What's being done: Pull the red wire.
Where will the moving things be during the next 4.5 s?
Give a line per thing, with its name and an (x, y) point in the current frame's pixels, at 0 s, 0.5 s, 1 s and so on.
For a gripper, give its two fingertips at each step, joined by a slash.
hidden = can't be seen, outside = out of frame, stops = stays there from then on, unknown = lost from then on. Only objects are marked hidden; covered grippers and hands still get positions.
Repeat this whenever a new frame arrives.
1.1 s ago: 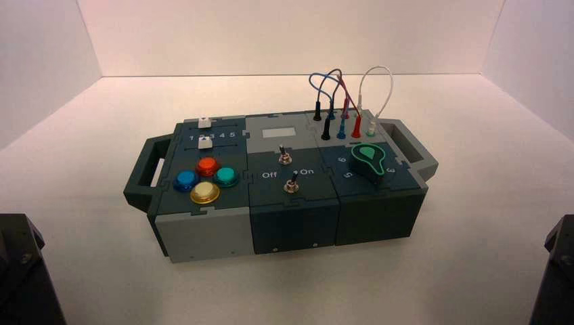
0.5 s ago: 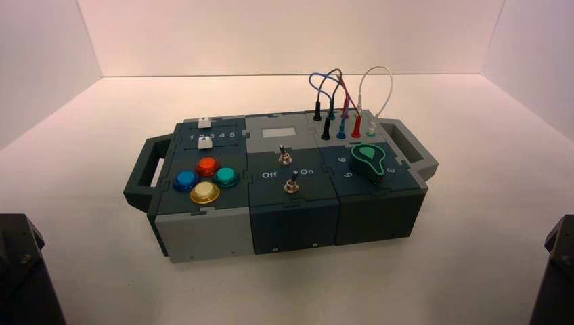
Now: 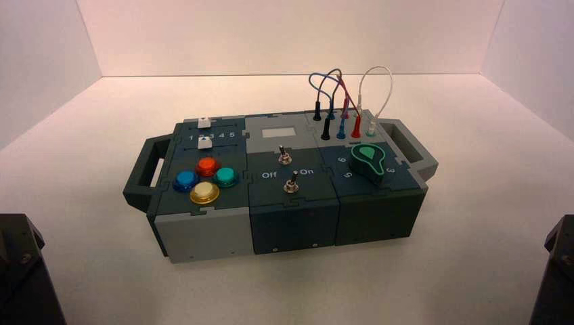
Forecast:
robot's left gripper: outside outside (228, 47)/(228, 47) (254, 75)/(254, 75) (268, 82)/(269, 82) (271, 80)/(271, 80) (272, 76)/(272, 76) (272, 74)/(273, 74) (273, 74)/(273, 74) (273, 80)/(274, 80)
robot's right gripper: outside outside (371, 63)/(418, 71) (357, 97)/(398, 99) (340, 107)/(385, 108) (334, 116)/(374, 114) (347, 123)/(358, 122) (350, 100)/(359, 100) (333, 102)/(365, 99) (332, 70)/(370, 67)

